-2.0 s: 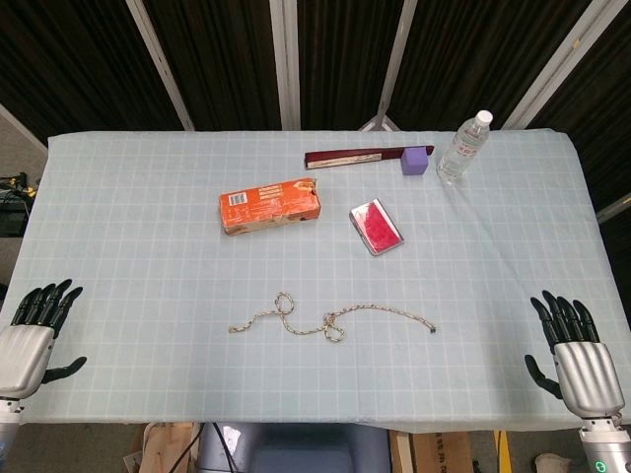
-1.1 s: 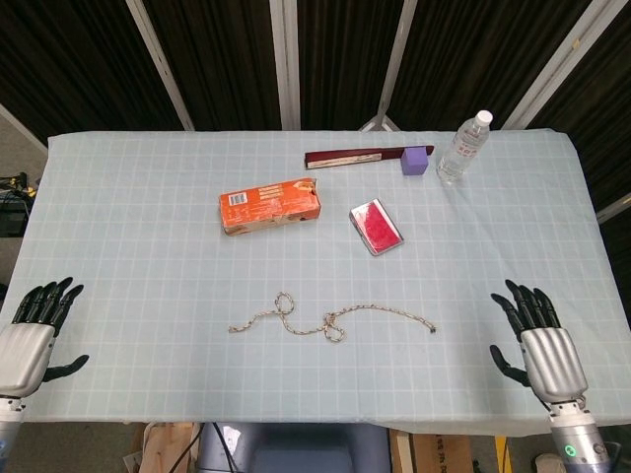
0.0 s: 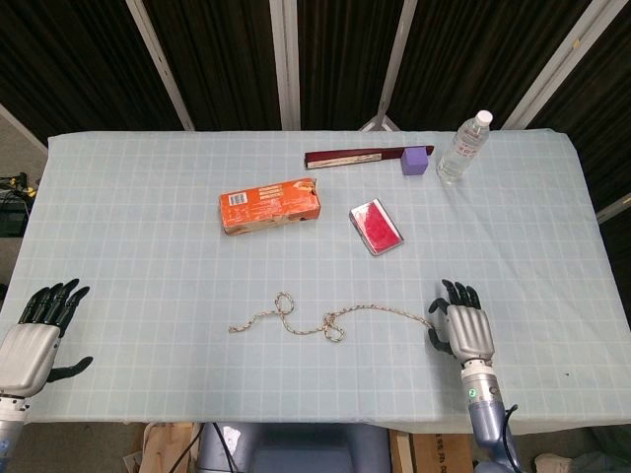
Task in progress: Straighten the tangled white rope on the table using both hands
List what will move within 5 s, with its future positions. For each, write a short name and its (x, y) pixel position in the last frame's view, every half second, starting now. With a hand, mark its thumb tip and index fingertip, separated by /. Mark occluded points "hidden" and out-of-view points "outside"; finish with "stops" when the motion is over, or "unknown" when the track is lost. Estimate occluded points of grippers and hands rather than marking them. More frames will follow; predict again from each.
white braided rope: (326, 319) (326, 319) (326, 319) (326, 319) (328, 319) (336, 318) (338, 318) (341, 318) stops
left robot hand: (92, 359)/(88, 288) (92, 357)/(87, 287) (92, 357)/(87, 286) (92, 357)/(88, 286) (99, 356)/(99, 287) (134, 351)/(144, 292) (195, 342)/(206, 305) (240, 337)/(245, 312) (256, 339)/(260, 319) (260, 338)/(264, 325) (262, 337)/(265, 328)
right robot hand: (431, 330)/(431, 310) (423, 330)/(423, 314) (421, 329)/(422, 320) (420, 330)/(421, 323) (425, 328)/(426, 322) (439, 323)/(440, 317) (440, 324)/(440, 318) (443, 323)/(444, 317) stops

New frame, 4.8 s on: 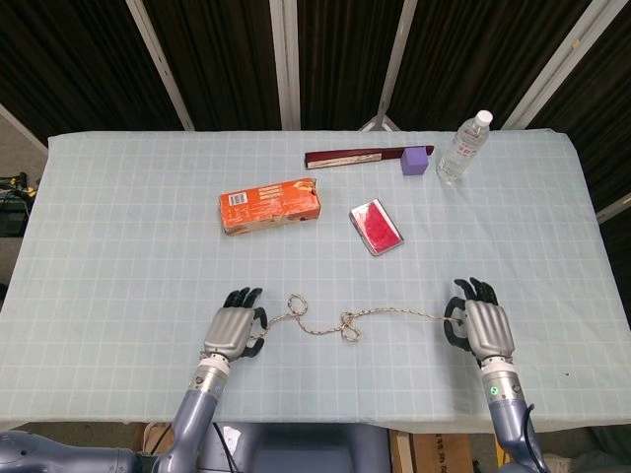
white braided rope: (344, 318) (346, 318) (347, 318) (346, 318) (343, 319) (329, 318) (308, 310) (296, 311) (288, 313) (282, 315) (282, 316)
left robot hand: (261, 338)/(265, 327) (262, 336)/(265, 329) (260, 333)/(263, 327) (252, 326)/(254, 320) (233, 314)/(235, 309) (191, 300)/(194, 295) (144, 293)/(147, 288) (118, 293)/(122, 289) (114, 301)/(118, 297) (109, 310)/(112, 303) (102, 321)/(102, 295)
right robot hand: (447, 321)/(447, 316) (448, 321)/(449, 316) (448, 323)/(449, 317) (448, 324)/(449, 318) (450, 325)/(451, 319) (455, 327)/(456, 321) (460, 329)/(461, 323) (470, 328)/(471, 322) (473, 330)/(474, 323) (476, 332)/(476, 319) (474, 333)/(474, 298)

